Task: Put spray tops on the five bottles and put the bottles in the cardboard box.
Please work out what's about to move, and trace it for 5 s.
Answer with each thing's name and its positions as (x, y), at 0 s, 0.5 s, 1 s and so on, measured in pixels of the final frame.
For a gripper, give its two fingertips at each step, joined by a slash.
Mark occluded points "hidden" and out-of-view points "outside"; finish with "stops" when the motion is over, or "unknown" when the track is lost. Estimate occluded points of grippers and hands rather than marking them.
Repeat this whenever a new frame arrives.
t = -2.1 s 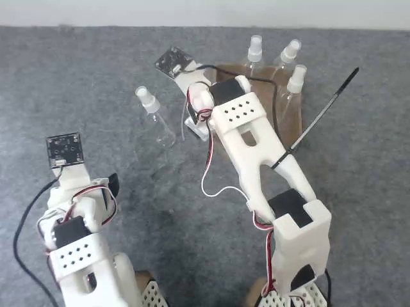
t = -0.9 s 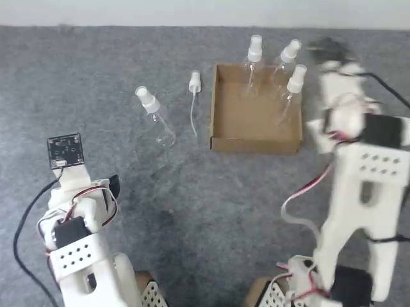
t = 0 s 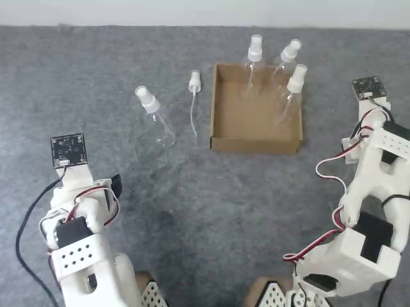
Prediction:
left gripper: (89, 180)/(119, 174) (86, 180)/(116, 175) (81, 181)/(111, 176) stops
right gripper: (352, 151)/(374, 148) (290, 134)/(316, 128) (168, 136)/(187, 122) (149, 145)/(166, 121) (142, 149)/(156, 117) (149, 149)/(167, 117) (145, 144)/(175, 112) (139, 134)/(175, 103) (135, 124)/(172, 94) (134, 119)/(170, 89) (132, 118)/(168, 88)

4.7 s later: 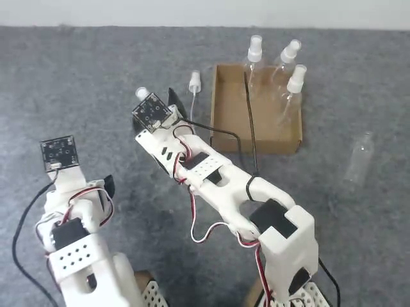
clear bottle with white spray top: (156, 118) (156, 118) (151, 120) (183, 96) (214, 72) (245, 49) (237, 63) (234, 79) (234, 84) stops
right gripper: (133, 118)/(170, 88) (131, 118)/(167, 88) (134, 115)/(156, 100) (164, 86)/(191, 77) (195, 58)/(226, 53) (225, 29)/(261, 29) (219, 46)/(249, 45) (217, 66)/(246, 63) (218, 73)/(246, 70) (218, 76)/(250, 70) (219, 77)/(255, 69)

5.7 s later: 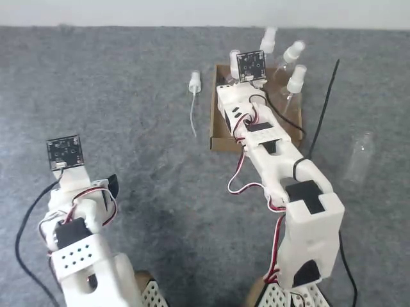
clear bottle with white spray top: (263, 59) (260, 62) (258, 68) (258, 74) (260, 69) stops
left gripper: (86, 180)/(116, 174) (86, 180)/(116, 174) (86, 180)/(116, 174) (86, 180)/(116, 174) (86, 180)/(116, 174) (88, 181)/(117, 177) (88, 181)/(117, 177) (88, 181)/(117, 177) (88, 181)/(117, 177) (94, 177)/(125, 173) (117, 145)/(150, 144)
right gripper: (220, 77)/(263, 68) (221, 62)/(264, 55) (200, 53)/(246, 43) (163, 54)/(213, 38) (156, 76)/(194, 67) (167, 76)/(199, 68) (168, 79)/(196, 72) (168, 93)/(195, 84) (161, 95)/(187, 82) (230, 106)/(259, 98) (287, 142)/(314, 138)

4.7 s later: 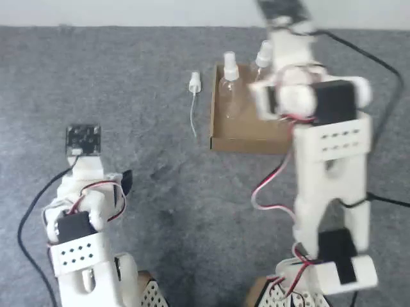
white spray top with tube: (194, 96) (194, 96) (194, 96) (194, 96) (190, 96) hidden hidden (150, 163) (149, 179) (148, 200) (149, 199)
left gripper: (97, 174)/(131, 170) (129, 126)/(163, 126) (158, 92)/(189, 94) (171, 81)/(199, 80) (181, 82)/(196, 82) (170, 88)/(181, 89) (156, 103)/(168, 104) (150, 135)/(163, 138) (150, 164)/(165, 168) (151, 181)/(168, 185) (151, 180)/(166, 184)
right gripper: (270, 109)/(300, 104) (298, 164)/(324, 160) (303, 198)/(327, 194) (299, 207)/(322, 201) stops

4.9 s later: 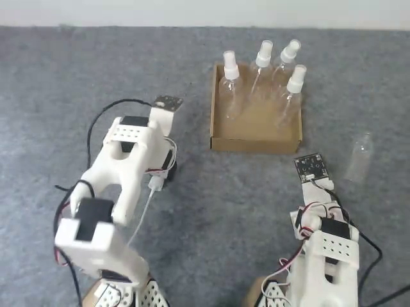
white spray top with tube: (149, 199) (141, 182) (135, 187) (134, 189) stops
left gripper: (151, 180)/(166, 184) (142, 160)/(158, 164) (133, 159)/(149, 161) (130, 160)/(145, 162) (128, 161)/(143, 163) stops
right gripper: (299, 207)/(322, 201) (299, 207)/(322, 201) (308, 192)/(332, 188) (322, 176)/(346, 175) (335, 161)/(361, 163) (349, 146)/(375, 150) (349, 162)/(375, 153) (351, 168)/(373, 156) (350, 165)/(371, 155) (349, 161)/(369, 153) (358, 148)/(379, 142)

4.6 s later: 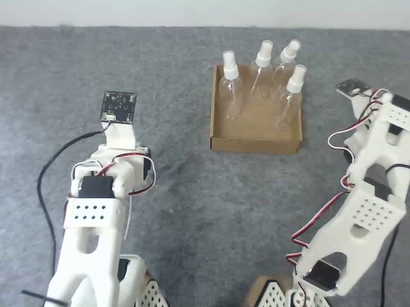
white spray top with tube: (131, 191) (131, 191) (127, 176) (114, 127) (114, 109) (118, 100) (123, 104) (125, 106) (123, 114) (123, 121) (136, 121)
left gripper: (127, 162)/(142, 164) (127, 162)/(142, 164) (122, 140)/(138, 139) (95, 89)/(115, 86) (89, 72)/(109, 66) (89, 64)/(109, 56) (96, 68)/(115, 59) (100, 70)/(118, 62) (96, 80)/(115, 71) (96, 90)/(115, 80) (111, 90)/(129, 82)
right gripper: (349, 161)/(369, 153) (360, 145)/(381, 139) (301, 143)/(322, 132) (204, 168)/(226, 150) (173, 176)/(196, 156) (159, 178)/(184, 158) (154, 179)/(180, 159) (156, 181)/(181, 161) (158, 184)/(183, 163) stops

